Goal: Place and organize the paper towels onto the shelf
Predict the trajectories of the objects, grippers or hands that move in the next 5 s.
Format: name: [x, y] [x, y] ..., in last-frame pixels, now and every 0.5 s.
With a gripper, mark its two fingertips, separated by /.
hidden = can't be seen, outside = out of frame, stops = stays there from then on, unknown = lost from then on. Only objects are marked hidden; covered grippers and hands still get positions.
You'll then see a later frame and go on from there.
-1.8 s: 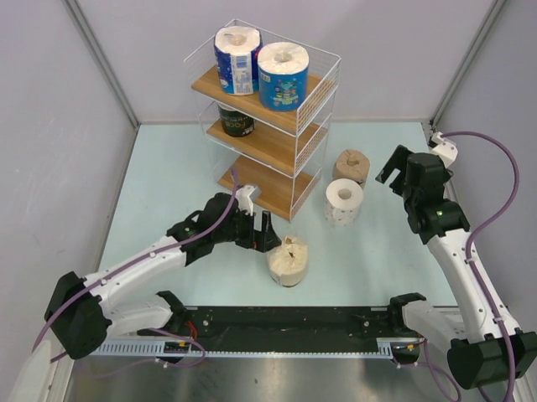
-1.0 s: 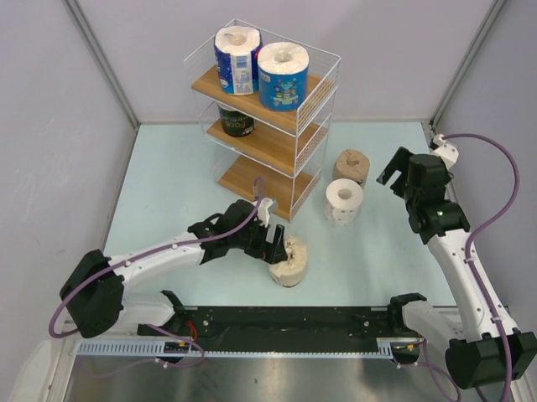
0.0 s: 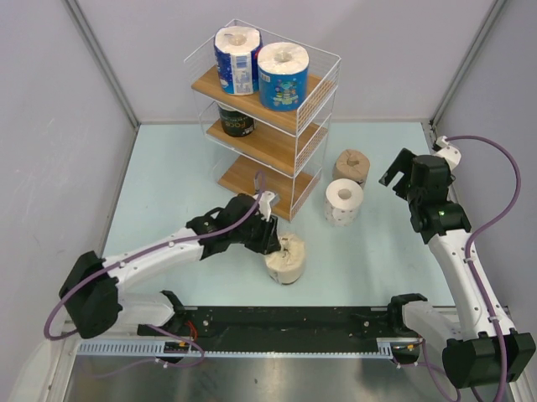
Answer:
cream wrapped paper roll: [285, 259] [265, 223] [245, 187] [246, 174] [246, 173] [248, 175] [245, 181] [243, 187] [249, 190] [255, 193] [264, 197]
white wire shelf with wooden tiers: [264, 130] [264, 130] [264, 130] [264, 130] [264, 130] [264, 130] [260, 135] [255, 141] [257, 145] [260, 149] [262, 151]
dark blue wrapped paper roll: [237, 60] [237, 60] [237, 60] [237, 60] [237, 60] [237, 60] [232, 66] [227, 73] [228, 77] [230, 81] [233, 82]
light blue wrapped paper roll: [283, 76] [283, 76] [283, 76] [283, 76] [283, 76] [283, 76] [279, 82] [275, 88] [274, 94] [274, 101] [274, 106]
black wrapped paper roll: [237, 116] [237, 116] [237, 116] [237, 116] [237, 116] [237, 116] [232, 123] [228, 129] [229, 132] [231, 135] [232, 137]
robot's left gripper: [272, 243]/[280, 247] [239, 208]/[247, 208] [224, 186]/[232, 183] [226, 167]/[234, 164] [230, 169]/[237, 166] [228, 171]/[244, 164] [222, 183]/[243, 173] [218, 190]/[240, 180] [226, 188]/[244, 178] [239, 179]/[253, 170] [248, 185]/[259, 176]
robot's right gripper: [389, 172]/[417, 188] [389, 174]/[417, 190] [398, 174]/[426, 191] [396, 175]/[423, 192] [395, 175]/[423, 192] [399, 175]/[426, 192] [393, 173]/[419, 189] [365, 177]/[389, 191] stops

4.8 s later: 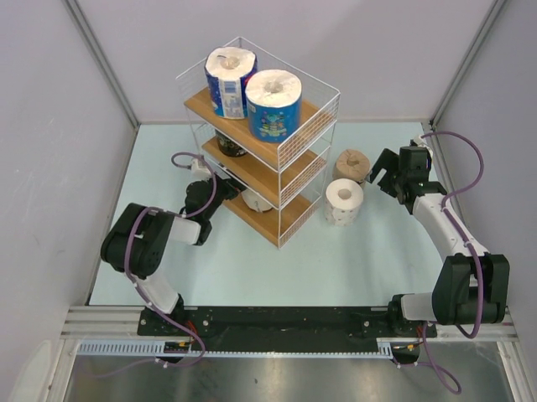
brown wrapped paper roll: [351, 170] [351, 170] [351, 170] [351, 170] [351, 170] [349, 168] [357, 177] [359, 198] [327, 259] [282, 277] [253, 270]
robot's left gripper: [243, 178]/[255, 169] [250, 188]/[260, 178] [240, 185]/[249, 176] [223, 196]/[235, 188] [219, 207]/[233, 199] [219, 208]/[233, 200] [219, 210]/[233, 201] [217, 204]/[233, 195] [212, 202]/[228, 192] [208, 204]/[225, 194] [208, 210]/[225, 199]
robot's right gripper: [368, 176]/[392, 190] [368, 176]/[392, 190] [368, 176]/[392, 190] [361, 168]/[384, 182] [355, 159]/[376, 172] [356, 169]/[364, 173] [395, 150]/[399, 153] [373, 199]/[379, 201] [337, 263]/[342, 262] [287, 267]/[293, 263] [257, 262]/[264, 255]

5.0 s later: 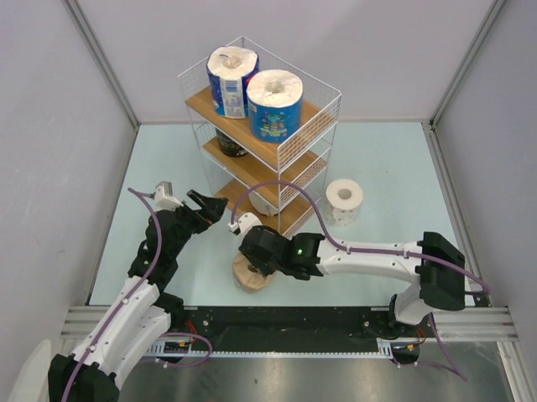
cream wrapped paper roll: [265, 198] [265, 198] [265, 198] [265, 198] [265, 198] [265, 198] [265, 198] [264, 197] [261, 193] [258, 190] [256, 188]
robot's left gripper: [208, 210]/[225, 199] [209, 213]/[226, 202] [219, 223]/[239, 218] [227, 217]/[247, 211] [230, 210]/[248, 203] [229, 209]/[247, 203] [228, 211]/[247, 205] [227, 209]/[246, 203] [225, 208]/[244, 203] stops
robot's right gripper: [257, 262]/[264, 255] [254, 251]/[272, 234] [306, 217]/[331, 210] [332, 208]/[356, 211] [314, 219]/[314, 219] [289, 208]/[289, 208] [292, 200]/[292, 200] [286, 188]/[286, 188] [283, 182]/[283, 182] [273, 178]/[273, 178] [266, 178]/[266, 178]

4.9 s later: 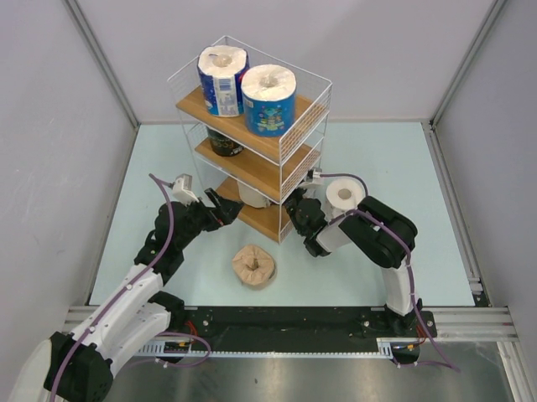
cream wrapped paper roll: [256, 188] [255, 188] [254, 187] [248, 184] [247, 183] [247, 183] [247, 183] [244, 182] [243, 182] stops
white wire shelf with wooden tiers: [255, 147] [255, 147] [255, 147] [247, 144] [244, 142] stops
dark blue wrapped paper roll: [223, 81] [223, 81] [223, 81] [215, 77] [212, 76] stops
light blue wrapped paper roll: [268, 100] [268, 100] [268, 100] [260, 95] [258, 94] stops
black wrapped paper roll: [225, 136] [225, 136] [225, 136] [218, 132] [216, 131] stops
robot's right gripper: [266, 178]/[266, 178] [275, 190]/[275, 190] [282, 190]/[282, 190] [273, 182]/[273, 182] [270, 183]/[270, 183] [265, 186]/[265, 186] [267, 184]/[267, 184] [263, 177]/[263, 177] [261, 177]/[261, 177] [258, 180]/[258, 180] [258, 183]/[258, 184]

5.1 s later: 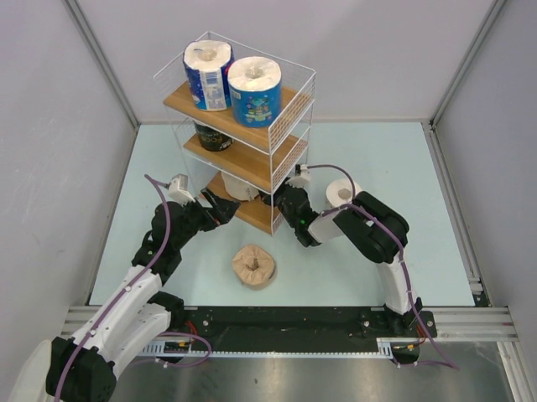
robot's left gripper: [219, 209]/[238, 202] [219, 209]/[237, 202] [219, 209]/[237, 202] [219, 209]/[237, 202] [219, 209]/[237, 202] [219, 209]/[237, 202] [219, 209]/[237, 202] [219, 213]/[238, 206] [225, 239]/[247, 237] [227, 250]/[250, 250] [230, 261]/[250, 262]
robot's right gripper: [258, 182]/[258, 182] [250, 177]/[250, 177] [248, 179]/[248, 179] [247, 178]/[247, 178] [250, 179]/[250, 179] [253, 178]/[254, 178] [264, 179]/[264, 179] [291, 176]/[291, 177] [345, 181]/[357, 187] [351, 190]/[366, 197] [354, 191]/[369, 200]

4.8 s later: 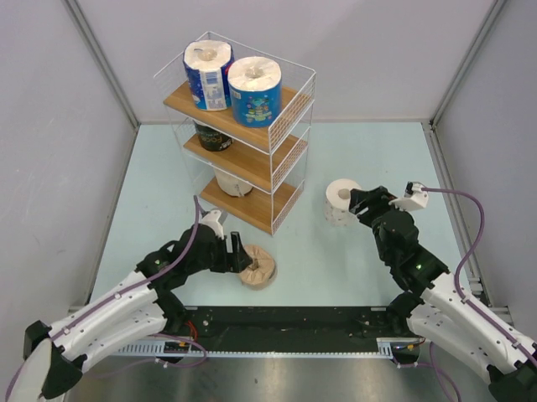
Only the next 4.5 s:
brown wrapped paper roll: [255, 267] [255, 265] [247, 242] [236, 212] [251, 201] [255, 194] [256, 199] stops
robot's left gripper: [230, 258]/[251, 260] [237, 257]/[248, 258] [235, 241]/[241, 241] [220, 211]/[226, 209] [235, 197]/[241, 195] [240, 190]/[246, 188] [241, 192]/[249, 188] [242, 196]/[257, 188] [231, 196]/[249, 186] [240, 220]/[248, 216]
robot's right gripper: [354, 190]/[369, 198] [356, 193]/[371, 201] [361, 194]/[376, 203] [369, 193]/[383, 203] [377, 196]/[391, 207] [380, 197]/[394, 209] stops

